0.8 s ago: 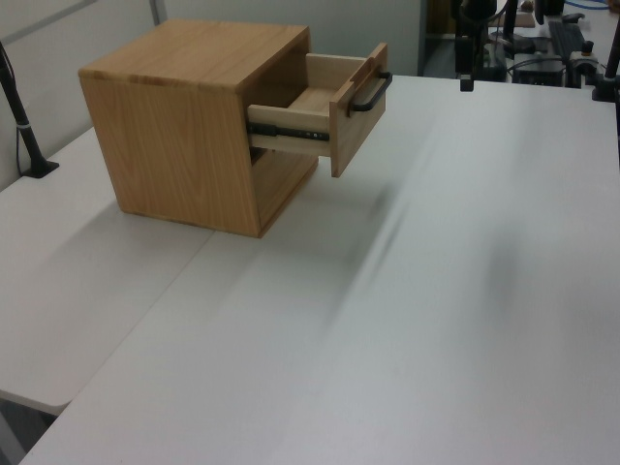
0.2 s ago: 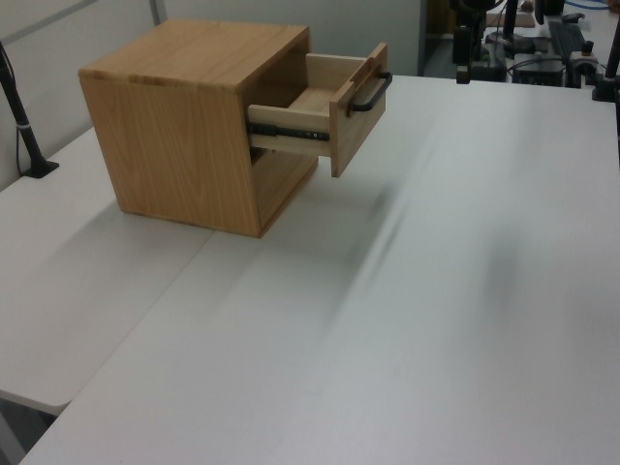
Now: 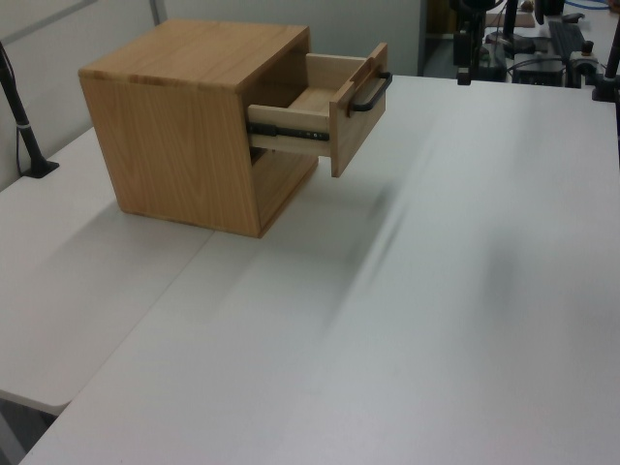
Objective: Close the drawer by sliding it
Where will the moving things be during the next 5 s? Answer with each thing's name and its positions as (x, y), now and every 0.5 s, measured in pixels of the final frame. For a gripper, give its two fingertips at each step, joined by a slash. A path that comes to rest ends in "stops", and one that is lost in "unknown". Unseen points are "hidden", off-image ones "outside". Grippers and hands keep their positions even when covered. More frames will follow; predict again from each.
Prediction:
wooden drawer with black handle: (325, 108) (325, 108) (325, 108) (324, 108) (318, 107) (281, 104) (250, 101) (242, 100) stops
gripper: (473, 67)/(464, 84) (467, 84)/(467, 85) (452, 107)/(452, 107) (411, 129)/(411, 130) (380, 120)/(380, 121) (340, 108)/(339, 108) (304, 97)/(303, 98) (298, 93)/(297, 94) (341, 110)/(340, 110) (435, 100)/(434, 101) (472, 72)/(468, 80)

